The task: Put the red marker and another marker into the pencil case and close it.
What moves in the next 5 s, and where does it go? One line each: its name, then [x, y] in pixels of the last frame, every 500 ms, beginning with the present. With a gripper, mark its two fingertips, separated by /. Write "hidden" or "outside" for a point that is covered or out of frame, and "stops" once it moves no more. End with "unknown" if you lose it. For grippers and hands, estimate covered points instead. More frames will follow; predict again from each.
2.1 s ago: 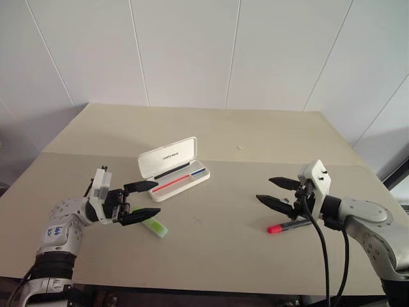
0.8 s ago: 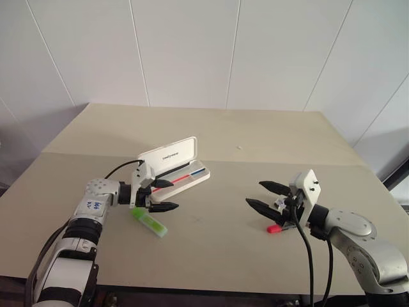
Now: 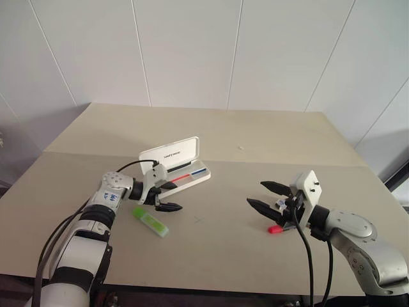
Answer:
white pencil case: [174, 168] [179, 169] [183, 171] [191, 182] [199, 194] [204, 203] [204, 203] [202, 202] [199, 203] stops
red-capped marker: [289, 226] [289, 226] [289, 226] [289, 225] [289, 225] [289, 224] [289, 224] [287, 223] [284, 221] [283, 221] [277, 216]
green highlighter: [151, 222] [151, 222] [150, 222] hidden hidden hidden hidden [149, 224] [146, 225] [144, 225] [142, 225]
small grey and white eraser: [282, 203] [282, 203] [282, 203] [282, 203] [281, 203] [281, 203] [281, 202] [278, 201] [275, 200] [275, 200] [271, 199]
left gripper: [178, 187]/[183, 207] [176, 190]/[178, 195] [177, 194]/[180, 199] [184, 204]/[185, 213] [190, 214]/[190, 227] [197, 222]/[195, 241] [200, 218]/[197, 251] [192, 205]/[190, 239] [186, 205]/[185, 239] [178, 203]/[178, 239] [169, 207]/[166, 243]
right gripper: [260, 183]/[247, 199] [261, 182]/[247, 199] [263, 182]/[251, 199] [269, 189]/[258, 208] [275, 198]/[266, 220] [280, 206]/[273, 230] [280, 205]/[274, 230] [284, 208]/[283, 233] [278, 208]/[282, 230] [276, 212]/[280, 233] [271, 209]/[273, 225]

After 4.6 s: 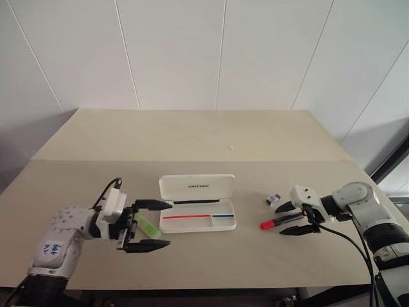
red-capped marker: [282, 221] [276, 215] [270, 209] [232, 201] [200, 201] [190, 203] stops
left gripper: [173, 207]/[171, 242] [168, 207]/[165, 243] [163, 207]/[160, 243] [155, 204]/[152, 239] [146, 202]/[144, 235] [135, 202]/[135, 235] [136, 202]/[136, 235] [136, 200]/[143, 226] [120, 201]/[144, 213] [115, 207]/[143, 215] [122, 210]/[148, 216]
right gripper: [275, 212]/[279, 233] [270, 208]/[272, 223] [265, 205]/[265, 214] [230, 196]/[229, 205] [198, 196]/[197, 205] [188, 197]/[187, 208] [188, 196]/[188, 218] [206, 193]/[207, 221] [234, 189]/[238, 217] [240, 189]/[244, 215] [239, 187]/[243, 213]

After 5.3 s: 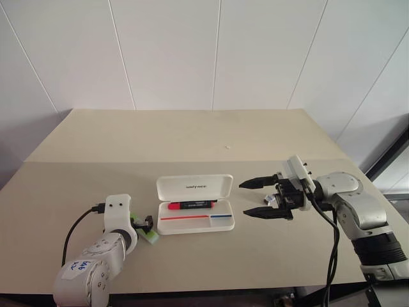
white pencil case: [195, 204] [193, 204] [184, 205] [179, 206] [177, 207] [188, 206] [193, 206] stops
red-capped marker: [190, 205] [189, 205] [181, 206] [176, 207] [175, 208] [184, 207] [188, 207] stops
green highlighter: [141, 227] [139, 228] [132, 231] [126, 233] [115, 230] [107, 217] [131, 198] [162, 210] [177, 213] [184, 214] [187, 216]
small grey and white eraser: [270, 200] [268, 198] [258, 196] [252, 194] [251, 194] [264, 197] [269, 199] stops
left gripper: [126, 212]/[151, 216] [126, 211]/[149, 214] [122, 216]/[139, 216] [120, 218]/[130, 218] [112, 213]/[122, 214] [108, 200]/[120, 202] [140, 178]/[150, 188] [177, 197]/[180, 210] [192, 204]/[195, 216] [199, 205]/[201, 218] [202, 208]/[204, 221]
right gripper: [238, 186]/[243, 212] [240, 187]/[243, 212] [239, 186]/[243, 211] [239, 185]/[242, 210] [239, 184]/[243, 209] [241, 184]/[244, 209] [240, 185]/[245, 212] [243, 187]/[245, 215] [247, 189]/[247, 217] stops

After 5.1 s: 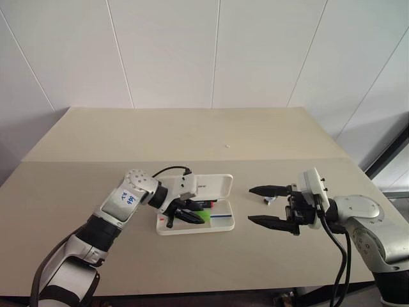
green highlighter: [188, 217] [188, 220] [188, 223] [188, 223] [187, 223] [187, 223] stops
small grey and white eraser: [270, 199] [271, 199] [273, 200] [272, 200] [271, 199] [270, 199] [270, 199] [269, 199] [257, 198] [236, 195] [217, 214]
left gripper: [203, 209]/[205, 222] [205, 208]/[207, 227] [208, 204]/[209, 231] [205, 201]/[204, 232] [196, 197]/[194, 231] [188, 193]/[184, 230] [183, 192]/[179, 229] [179, 191]/[175, 228] [171, 194]/[165, 232] [163, 200]/[156, 238] [148, 200]/[143, 237]
right gripper: [249, 191]/[248, 217] [251, 191]/[249, 217] [252, 191]/[250, 217] [259, 193]/[254, 213] [266, 194]/[258, 205] [273, 194]/[263, 196] [273, 196]/[262, 199] [272, 196]/[263, 200] [259, 195]/[252, 200] [237, 192]/[233, 199] [218, 209]/[216, 218]

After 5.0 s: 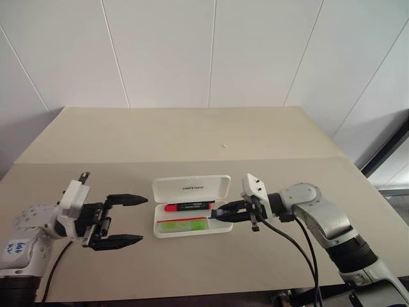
white pencil case: [192, 206] [192, 206] [193, 206] [193, 206] [193, 206] [193, 206] [194, 208] [194, 214] [195, 217] stops
small grey and white eraser: [217, 214] [217, 217] [221, 223] [223, 222] [222, 222] [223, 222] [223, 222] [223, 222] hidden hidden hidden
left gripper: [148, 200]/[143, 237] [137, 199]/[134, 236] [135, 196]/[132, 231] [134, 178]/[136, 209] [137, 160]/[141, 183] [150, 168]/[152, 176] [164, 177]/[165, 179] [175, 193]/[175, 196] [184, 205]/[183, 208] [185, 204]/[185, 207] [183, 191]/[183, 197]
right gripper: [218, 209]/[216, 218] [215, 210]/[214, 223] [214, 205]/[216, 229] [223, 188]/[224, 214] [248, 174]/[247, 199] [261, 172]/[259, 195] [271, 169]/[269, 192] [277, 165]/[278, 188] [279, 168]/[281, 192] stops

